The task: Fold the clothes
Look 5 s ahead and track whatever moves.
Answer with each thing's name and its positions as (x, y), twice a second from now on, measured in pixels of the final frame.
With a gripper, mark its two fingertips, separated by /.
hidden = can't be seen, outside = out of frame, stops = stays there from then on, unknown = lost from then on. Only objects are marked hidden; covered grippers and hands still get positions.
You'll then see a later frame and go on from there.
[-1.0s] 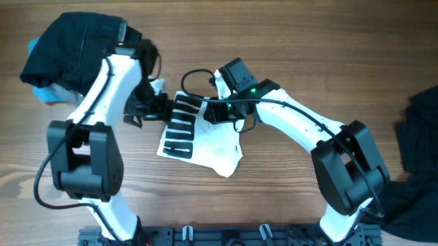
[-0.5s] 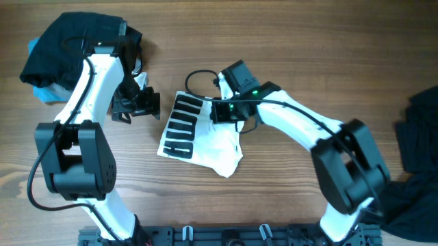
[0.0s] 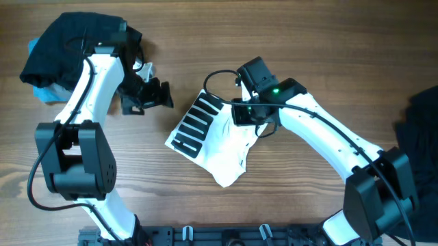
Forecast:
white shirt with black lettering: (216, 137) (214, 124) (208, 119) (210, 119) (209, 117) (201, 114) (172, 100) (92, 28) (91, 33) (89, 38) (89, 40)
robot's left gripper: (144, 114)/(172, 108) (189, 133)/(189, 133) (156, 99)/(184, 88) (179, 120)/(201, 110) (204, 118)/(204, 118) (191, 114)/(205, 106) (176, 94)/(177, 93) (64, 28)/(65, 27) (14, 58)/(31, 35) (91, 70)/(96, 68) (84, 58)/(96, 50)
robot's right gripper: (233, 118)/(241, 118) (242, 108)/(242, 108) (219, 117)/(220, 117) (219, 119)/(220, 119) (221, 120)/(221, 120) (212, 125)/(212, 125) (234, 93)/(235, 93) (243, 87)/(243, 88) (244, 87)/(245, 87) (246, 91)/(247, 92) (245, 91)/(247, 92)

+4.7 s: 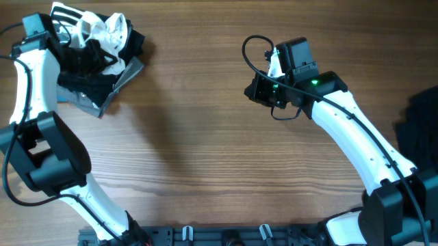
white shirt with black lettering: (89, 40) (89, 40) (85, 43) (81, 47) stops
robot's left gripper: (117, 60)/(117, 60) (51, 59)/(71, 48) (30, 76)/(37, 68) (85, 56)/(94, 53) (18, 85)/(72, 74) (7, 138)/(74, 128) (8, 139)/(74, 129) (8, 139)/(74, 129) (24, 108)/(82, 101) (105, 123)/(147, 131) (119, 129)/(155, 136)
robot's right gripper: (245, 91)/(247, 92) (245, 91)/(247, 92) (246, 93)/(248, 94) (249, 94)/(252, 95) (278, 79)/(315, 72) (287, 103)/(325, 87) (289, 135)/(323, 122) stops

